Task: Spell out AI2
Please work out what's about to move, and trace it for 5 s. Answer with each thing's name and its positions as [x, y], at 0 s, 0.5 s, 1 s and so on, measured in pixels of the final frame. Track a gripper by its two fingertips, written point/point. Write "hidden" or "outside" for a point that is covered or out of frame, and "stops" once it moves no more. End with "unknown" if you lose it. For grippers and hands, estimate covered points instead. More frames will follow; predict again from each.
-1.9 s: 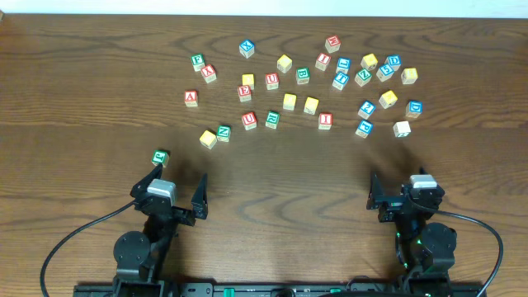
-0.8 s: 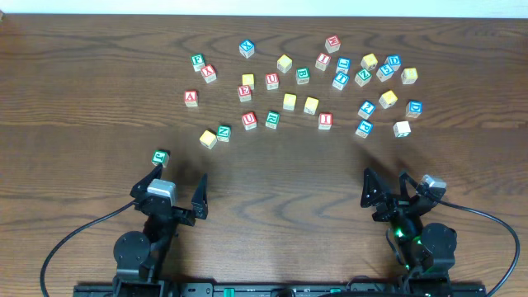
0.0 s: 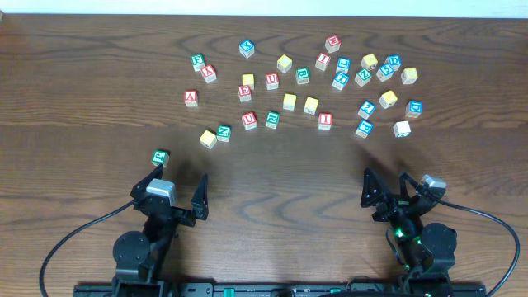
robot's left gripper: [163, 166]/[204, 174] [155, 116]/[198, 118] [166, 93]/[207, 93] [147, 96]/[183, 88] [151, 92]/[190, 86] [159, 100]/[197, 98] [165, 103]/[199, 101] [172, 94]/[207, 95] [174, 101]/[208, 102] [179, 98]/[203, 99] [181, 99]/[201, 99]

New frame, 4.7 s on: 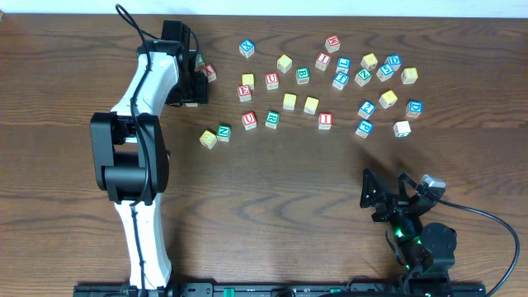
robot's left gripper: [179, 98]/[202, 99] [181, 99]/[201, 99] [184, 100]/[198, 100] [186, 100]/[196, 100] [185, 100]/[197, 100] [187, 99]/[195, 99] [187, 99]/[195, 99] [178, 79]/[187, 79] [181, 84]/[191, 84] [202, 114]/[213, 115] [226, 154]/[235, 154]

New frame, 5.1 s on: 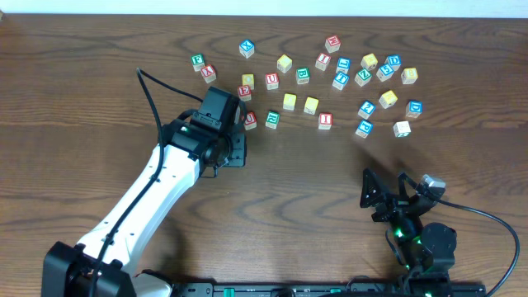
robot's left gripper: [227, 151]/[237, 152] [235, 150]/[245, 150] [242, 155]/[250, 156] [243, 155]/[252, 155] [244, 154]/[253, 154] [244, 154]/[253, 154] [244, 156]/[253, 156] [244, 156]/[253, 156] [244, 155]/[253, 156] [243, 155]/[254, 155] [240, 157]/[256, 158]

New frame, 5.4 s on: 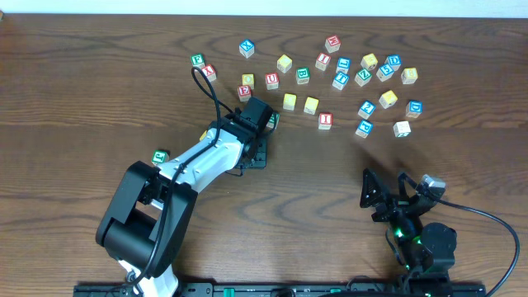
robot's left gripper: [240, 158]/[255, 158] [240, 158]/[256, 159] [241, 159]/[257, 160] [242, 151]/[258, 153] [226, 129]/[248, 132] [159, 121]/[184, 119] [142, 121]/[167, 118] [138, 121]/[173, 118] stops
robot's right gripper: [368, 170]/[398, 174] [367, 170]/[398, 174] [367, 170]/[398, 174] [367, 170]/[398, 174] [367, 170]/[398, 174] [368, 170]/[398, 173] [369, 168]/[400, 170] [360, 172]/[391, 169] [358, 102]/[401, 98] [309, 77]/[350, 70] [307, 82]/[343, 79]

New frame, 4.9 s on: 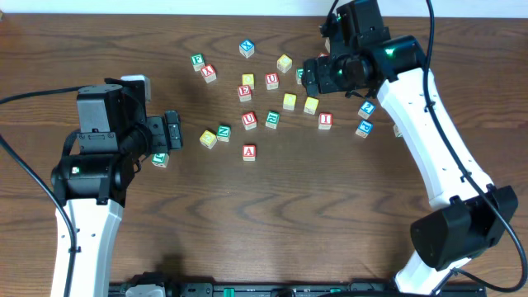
robot's right gripper: [305, 81]/[342, 76] [303, 92]/[335, 93] [303, 92]/[335, 97] [307, 95]/[339, 101] [308, 107]/[339, 112] [305, 112]/[334, 117] [303, 115]/[332, 119] [307, 118]/[336, 121] [312, 114]/[340, 117] [309, 114]/[336, 117] [310, 119]/[336, 121]

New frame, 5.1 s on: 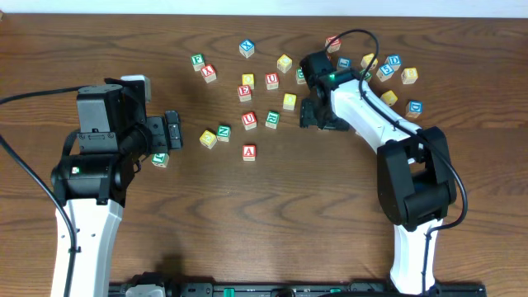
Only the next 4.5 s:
robot's right gripper: [310, 122]/[336, 124] [311, 120]/[335, 122] [312, 120]/[336, 122] [313, 121]/[336, 123] [315, 120]/[334, 122] [321, 120]/[328, 121] [321, 122]/[327, 123] [307, 110]/[314, 110] [270, 132]/[279, 131] [273, 134]/[281, 134]

